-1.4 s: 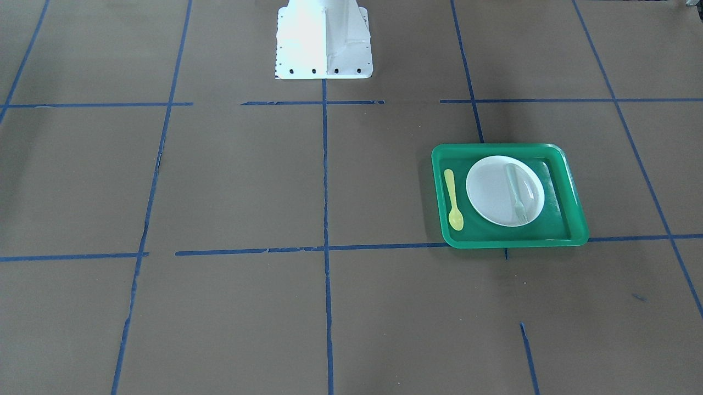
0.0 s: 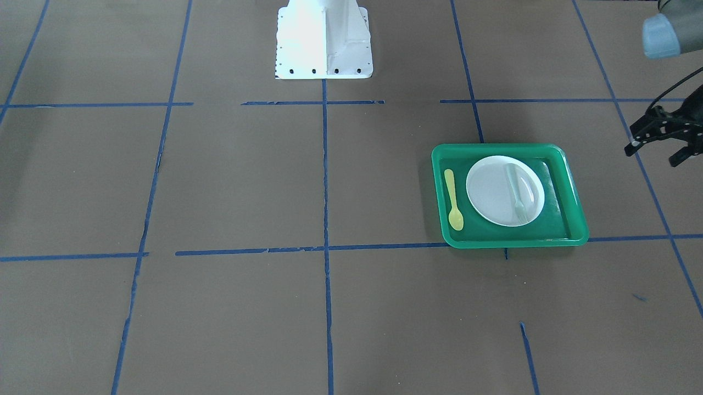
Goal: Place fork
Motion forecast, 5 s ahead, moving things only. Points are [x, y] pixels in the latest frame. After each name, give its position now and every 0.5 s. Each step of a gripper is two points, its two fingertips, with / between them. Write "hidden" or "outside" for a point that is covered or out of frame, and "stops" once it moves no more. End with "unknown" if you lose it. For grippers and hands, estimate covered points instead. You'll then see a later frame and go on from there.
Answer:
pale translucent plastic fork: [516, 192] [516, 192] [516, 192] [516, 192] [516, 192] [516, 191] [523, 189] [538, 186] [550, 185] [557, 188] [565, 192]
robot's left gripper: [669, 164]/[628, 154] [567, 192]/[529, 188] [542, 199]/[510, 197] [531, 197]/[506, 196] [528, 197]/[503, 195] [522, 196]/[503, 195] [511, 191]/[505, 191] [518, 184]/[512, 183] [561, 185]/[554, 185] [566, 192]/[559, 192] [567, 194]/[561, 194]

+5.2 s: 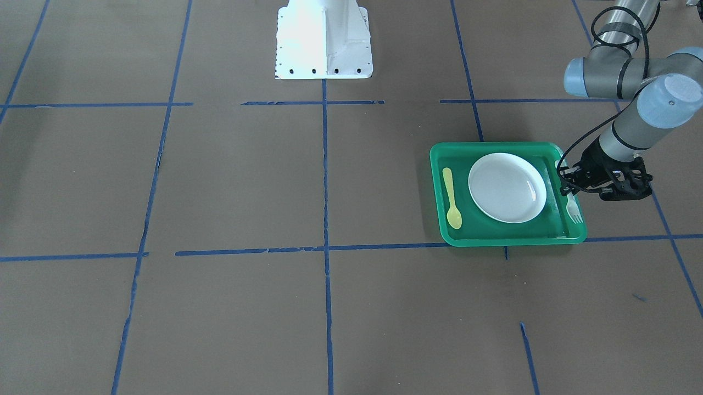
pale translucent plastic fork: [568, 193] [562, 192] [555, 193] stops
robot's left gripper: [567, 194]/[560, 194] [563, 194]/[557, 194] [560, 192]/[548, 192] [574, 188]/[543, 188] [645, 178]/[606, 175] outside outside stops

